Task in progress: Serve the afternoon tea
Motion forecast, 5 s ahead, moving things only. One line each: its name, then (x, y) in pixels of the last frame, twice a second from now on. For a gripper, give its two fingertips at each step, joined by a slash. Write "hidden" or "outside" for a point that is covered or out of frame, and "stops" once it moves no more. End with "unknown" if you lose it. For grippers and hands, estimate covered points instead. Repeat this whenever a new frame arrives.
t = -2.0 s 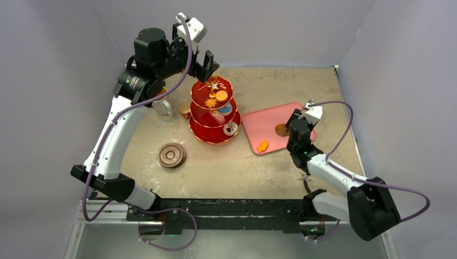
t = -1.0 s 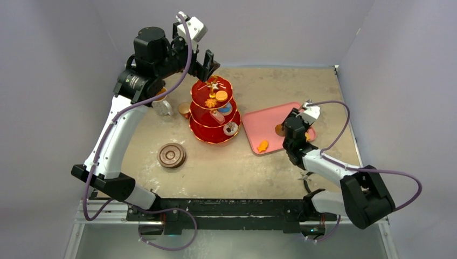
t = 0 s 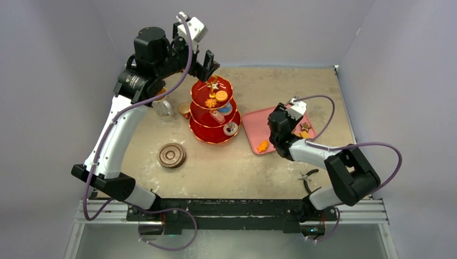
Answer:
black-tipped serving tongs: hidden hidden (294, 113) (291, 122) (290, 127) (290, 128) (290, 124) (291, 108) (292, 86) (284, 82) (280, 83)
robot's left gripper: (200, 46)/(219, 64) (199, 46)/(219, 64) (199, 45)/(218, 64) (198, 46)/(218, 65) (203, 59)/(220, 77) (203, 66)/(219, 84) (206, 69)/(220, 88) (245, 88)/(253, 111) (275, 98)/(283, 119) (274, 104)/(278, 112) (272, 105)/(273, 106)
robot's right gripper: (278, 110)/(289, 116) (288, 110)/(298, 118) (285, 118)/(296, 126) (289, 112)/(298, 120) (292, 105)/(302, 112) (286, 111)/(295, 116) (289, 115)/(289, 116) (300, 79)/(300, 79) (293, 72)/(293, 72) (285, 71)/(285, 71) (281, 75)/(282, 74)

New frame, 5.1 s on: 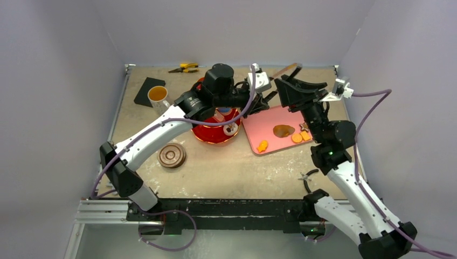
black-tipped serving tongs: (278, 83) (259, 88) (256, 94) (257, 91) (257, 88) (259, 89) (273, 91) (291, 90) (302, 89) stops
round orange cookie: (297, 138) (297, 138) (297, 138) (297, 138) (297, 138) (297, 138) (297, 138) (297, 138) (298, 138) (299, 136) (290, 121)
brown star cookie: (305, 127) (305, 127) (305, 127) (305, 127) (305, 127) (305, 127) (305, 127) (305, 127) (306, 126) (308, 125) (287, 108)
rectangular orange biscuit: (306, 136) (306, 136) (306, 136) (306, 136) (306, 136) (306, 136) (306, 136) (306, 136) (306, 135) (308, 134) (294, 115)
brown croissant: (283, 131) (283, 131) (283, 131) (283, 131) (283, 131) (283, 131) (283, 131) (283, 131) (284, 130) (286, 129) (277, 123)
robot's left gripper: (269, 105)/(269, 107) (249, 112)/(249, 113) (248, 121)/(248, 123) (249, 119)/(249, 121) (248, 118)/(248, 119) (248, 107)/(248, 120) (241, 109)/(242, 132) (250, 138)/(244, 156) (255, 136)/(247, 150) (254, 136)/(251, 140) (258, 149)/(257, 152)
robot's right gripper: (277, 78)/(283, 75) (261, 116)/(269, 96) (258, 109)/(265, 84) (242, 112)/(246, 86) (240, 105)/(245, 84) (243, 103)/(247, 89) (258, 92)/(269, 83) (278, 89)/(291, 86) (293, 84)/(308, 84) stops

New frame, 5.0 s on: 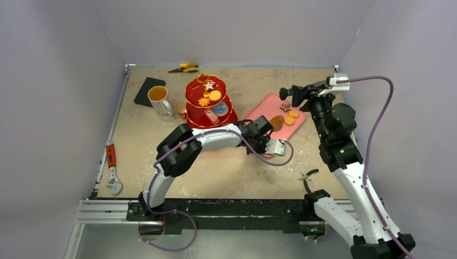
black-tipped serving tongs: (306, 89) (306, 89) (304, 91) (297, 90) (289, 99) (285, 104) (283, 107) (282, 107) (282, 108) (279, 108) (278, 106)
pink tray: (273, 125) (264, 130) stops
round orange cookie: (289, 120) (279, 120) (276, 119) (276, 119) (276, 119) (276, 119) (276, 119) (276, 119) hidden hidden hidden
brown star cookie: (286, 107) (270, 108) (265, 109) hidden (265, 109) stops
rectangular orange biscuit: (293, 114) (280, 112) (276, 112) (276, 112) (276, 112) (276, 112) hidden hidden hidden hidden hidden
brown croissant: (276, 123) (269, 126) stops
robot's left gripper: (258, 150)/(257, 153) (264, 161)/(264, 163) (265, 158)/(271, 173) (262, 101)/(274, 120) (222, 63)/(240, 81) (162, 39)/(186, 48) (147, 45)/(170, 50) (145, 43)/(168, 48) (145, 45)/(168, 50) (141, 45)/(164, 49) (139, 44)/(162, 49)
robot's right gripper: (295, 85)/(310, 85) (295, 85)/(310, 85) (297, 88)/(311, 89) (288, 87)/(300, 89) (282, 98)/(293, 100) (278, 102)/(289, 103) (276, 105)/(288, 108) (279, 105)/(291, 110) (279, 108)/(290, 113) (275, 108)/(285, 112) (274, 108)/(283, 111)

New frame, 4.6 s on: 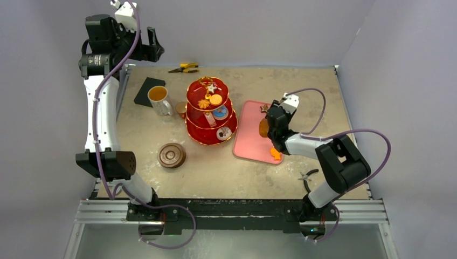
black-tipped serving tongs: (278, 108) (278, 106) (259, 75) (239, 73) (227, 81) (251, 80) (267, 92) (270, 98) (269, 99) stops
round orange cookie: hidden hidden (242, 69) (225, 74) (215, 90) stops
robot's right gripper: (274, 108)/(284, 112) (276, 104)/(284, 107) (252, 70)/(263, 71) (220, 75)/(230, 73) (216, 79)/(230, 76) (239, 77)/(253, 75) (261, 89)/(274, 90) (268, 92)/(279, 94) (264, 97)/(276, 98) (264, 95)/(275, 96) (260, 92)/(271, 93)

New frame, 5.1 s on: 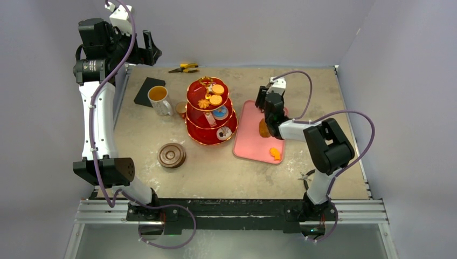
black-tipped serving tongs: (266, 99) (262, 103) (260, 104) (260, 104) (261, 103) (259, 103) (255, 100) (245, 107) (240, 112) (243, 113) (273, 101)
robot's right gripper: (260, 93)/(271, 94) (256, 99)/(267, 100) (254, 101)/(266, 102) (256, 101)/(268, 102) (255, 102)/(268, 103) (258, 104)/(266, 105) (249, 98)/(258, 98) (237, 106)/(246, 105) (231, 110)/(242, 109) (234, 109)/(246, 108) (269, 97)/(281, 100)

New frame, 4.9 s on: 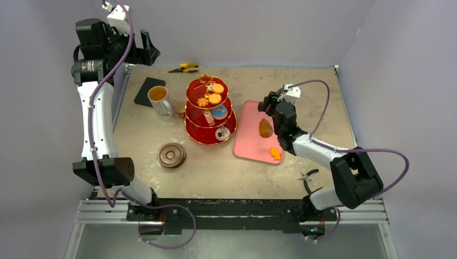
black-tipped serving tongs: (271, 100) (281, 104) (279, 104) (275, 102) (271, 101) (248, 114) (243, 114) (244, 112) (250, 113) (250, 117) (251, 117)
robot's right gripper: (265, 97)/(277, 100) (277, 101)/(289, 105) (274, 101)/(286, 104) (275, 99)/(284, 102) (267, 95)/(275, 97) (242, 112)/(250, 112) (234, 109)/(244, 109) (233, 110)/(244, 109) (249, 107)/(257, 107) (246, 118)/(253, 118) (245, 117)/(253, 116)

